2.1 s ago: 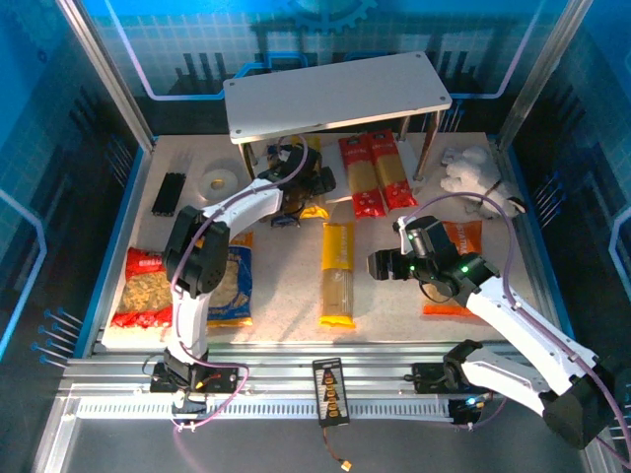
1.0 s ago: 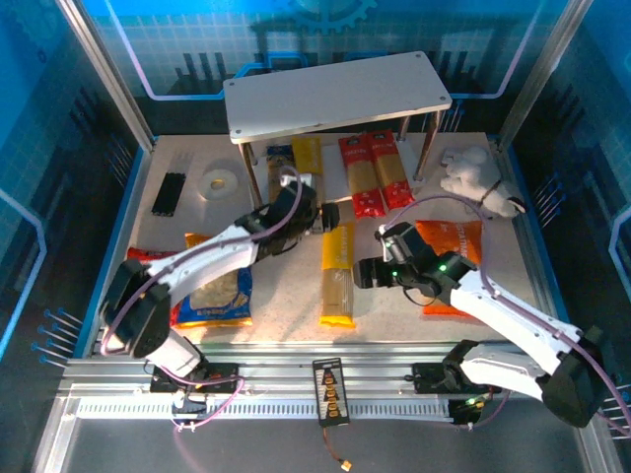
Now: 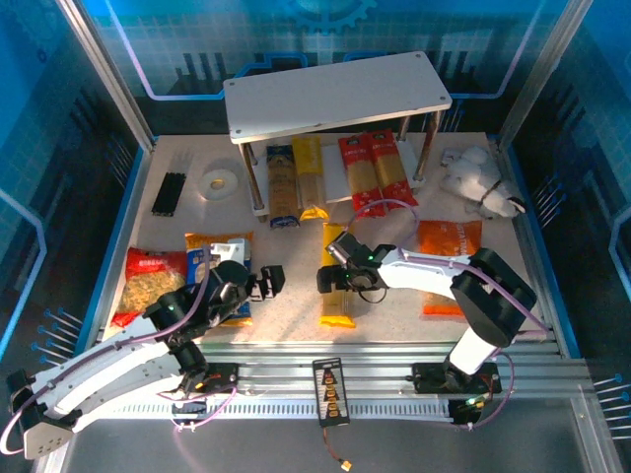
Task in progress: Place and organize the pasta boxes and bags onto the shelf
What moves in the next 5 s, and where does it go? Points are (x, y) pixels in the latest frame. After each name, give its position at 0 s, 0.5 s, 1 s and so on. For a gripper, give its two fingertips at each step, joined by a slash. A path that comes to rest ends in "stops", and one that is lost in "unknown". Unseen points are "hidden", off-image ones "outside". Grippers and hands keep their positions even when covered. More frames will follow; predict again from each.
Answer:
yellow spaghetti pack: (337, 274) (337, 274) (339, 274) (345, 279) (356, 284) (364, 262) (358, 214) (342, 177) (338, 173) (344, 173) (341, 168)
robot's left gripper: (247, 269)/(278, 269) (245, 271)/(277, 271) (245, 272)/(277, 272) (249, 272)/(282, 272) (256, 264)/(289, 264) (259, 259)/(292, 259) (259, 258)/(292, 257) (255, 257)/(289, 256) (248, 258)/(282, 256) stops
robot's right gripper: (326, 283)/(359, 281) (321, 281)/(354, 279) (325, 287)/(354, 280) (345, 293)/(355, 291) (359, 301)/(365, 300) (365, 284)/(371, 282) (355, 218)/(361, 218) (337, 179)/(343, 179) (339, 187)/(345, 186) (344, 185)/(350, 184) (340, 177)/(346, 176)

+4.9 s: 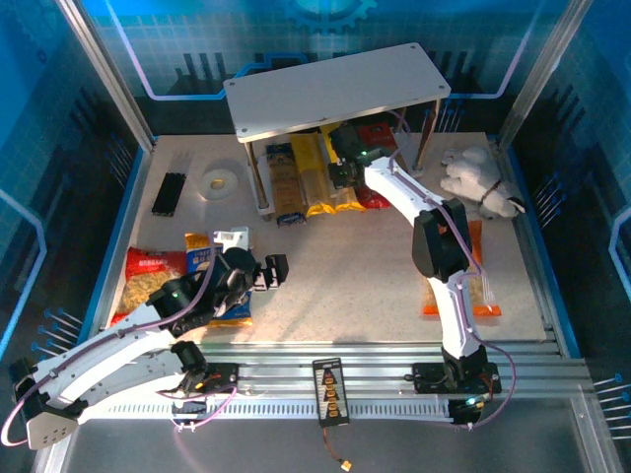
yellow spaghetti pack: (341, 168) (339, 169) (338, 169) (338, 169) (338, 169) (338, 169) (338, 169) (338, 169) (337, 174) (331, 184) (329, 188)
white two-tier shelf: (337, 129) (337, 129) (337, 129) (337, 129) (337, 129) (337, 129) (337, 129) (336, 127) (335, 133) (332, 143) (331, 146)
dark blue spaghetti pack: (286, 184) (286, 184) (286, 184) (286, 184) (286, 184) (286, 184) (286, 184) (285, 182) (282, 185) (275, 188) (273, 190)
yellow spaghetti pack: (313, 174) (313, 174) (313, 174) (313, 174) (313, 174) (313, 174) (313, 174) (313, 173) (309, 178) (304, 184) (302, 187)
red spaghetti pack: (365, 169) (365, 169) (365, 169) (365, 169) (365, 169) (365, 169) (365, 169) (365, 169) (363, 176) (358, 189) (356, 194)
red spaghetti pack: (390, 161) (390, 161) (390, 161) (390, 161) (390, 161) (390, 161) (390, 161) (390, 160) (390, 169) (388, 185) (387, 190)
robot's left gripper: (246, 259)/(281, 258) (244, 259)/(278, 258) (239, 251)/(276, 249) (229, 219)/(266, 212) (236, 200)/(271, 192) (241, 196)/(273, 188) (245, 194)/(274, 186) (248, 190)/(272, 184) (244, 192)/(266, 186) (233, 197)/(256, 191) (233, 201)/(260, 194)
robot's right gripper: (341, 177)/(346, 176) (329, 172)/(351, 167) (346, 173)/(370, 171) (395, 190)/(420, 195) (427, 174)/(452, 184) (424, 150)/(448, 161) (420, 140)/(442, 151) (419, 137)/(425, 140) (419, 148)/(426, 151) (416, 171)/(423, 174) (414, 177)/(423, 180)

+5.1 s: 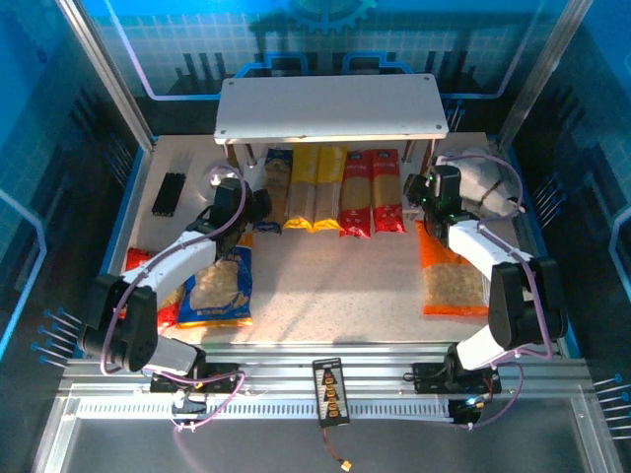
blue pasta bag: (217, 280) (217, 280) (217, 280) (217, 280) (217, 280) (217, 280) (218, 280) (235, 285) (266, 289) (302, 288) (318, 288)
robot's left gripper: (233, 203)/(260, 196) (230, 208)/(260, 201) (240, 249)/(271, 246) (211, 261)/(243, 254) (199, 247)/(230, 238) (191, 251)/(222, 242) (189, 260)/(222, 251) (192, 260)/(225, 253) (213, 262)/(241, 257) (225, 277)/(247, 276) (247, 304)/(265, 305)
robot's right gripper: (412, 179)/(426, 184) (418, 185)/(444, 193) (419, 234)/(444, 242) (329, 309)/(347, 304) (258, 325)/(277, 320) (237, 322)/(258, 317) (237, 319)/(248, 317) (274, 312)/(275, 312) (314, 297)/(314, 297) (354, 285)/(355, 285) (366, 287)/(367, 287)

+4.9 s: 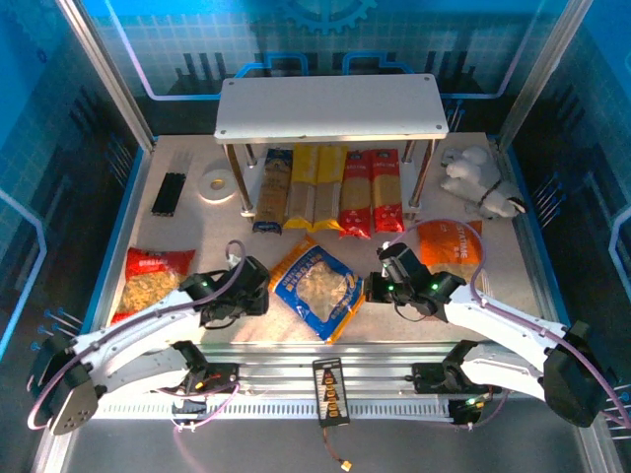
red pasta bag: (152, 288) (152, 288) (152, 288) (152, 288) (152, 288) (152, 288) (152, 288) (152, 288) (152, 288) (177, 282) (202, 277)
robot's left gripper: (242, 299)/(260, 300) (258, 305)/(279, 306) (260, 297)/(284, 298) (266, 274)/(292, 275) (267, 268)/(293, 268) (210, 257)/(247, 253) (168, 269)/(205, 261) (163, 281)/(199, 271) (168, 279)/(185, 275) (182, 275)/(183, 275) (222, 259)/(224, 258)
robot's right gripper: (366, 286)/(367, 286) (368, 288)/(369, 288) (366, 296)/(367, 296) (360, 303)/(361, 303) (347, 306)/(367, 306) (362, 277)/(387, 276) (351, 273)/(374, 271) (357, 265)/(379, 263) (365, 260)/(386, 259) stops

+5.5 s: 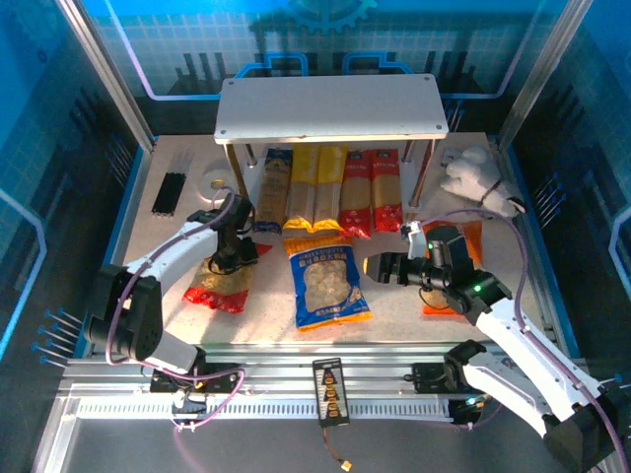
orange pasta bag: (455, 268) (455, 268) (455, 268) (455, 268) (454, 267) (453, 264) (452, 262) (450, 260) (464, 244) (478, 227) (486, 198)
robot's left gripper: (243, 266)/(250, 264) (235, 252)/(248, 247) (226, 250)/(240, 245) (238, 259)/(255, 254) (259, 271)/(276, 268) (264, 268)/(283, 265) (265, 266)/(284, 264) (265, 266)/(284, 264) (267, 267)/(286, 264) (269, 264)/(288, 262) (275, 253)/(295, 251)
robot's right gripper: (366, 263)/(387, 262) (372, 264)/(395, 263) (410, 250)/(447, 251) (436, 247)/(472, 257) (441, 251)/(476, 262) (439, 255)/(471, 267) (441, 256)/(456, 262) (444, 256)/(449, 258) (448, 261)/(453, 263) (463, 252)/(468, 254) (501, 185)/(507, 187)

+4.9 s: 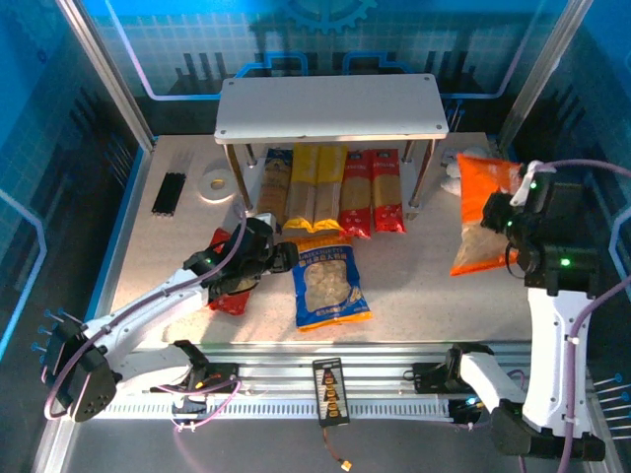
orange pasta bag: (489, 214) (472, 134) (450, 88) (427, 84) (411, 84) (398, 90) (400, 95) (402, 99) stops
robot's right gripper: (494, 201)/(500, 203) (495, 117)/(501, 119) (447, 63)/(454, 64) (429, 59)/(435, 60) (411, 53)/(417, 54) (396, 71)/(401, 72) (399, 69)/(429, 74) (435, 75)/(437, 75) (440, 112)/(441, 112) (429, 125)/(444, 127) (421, 142)/(422, 142)

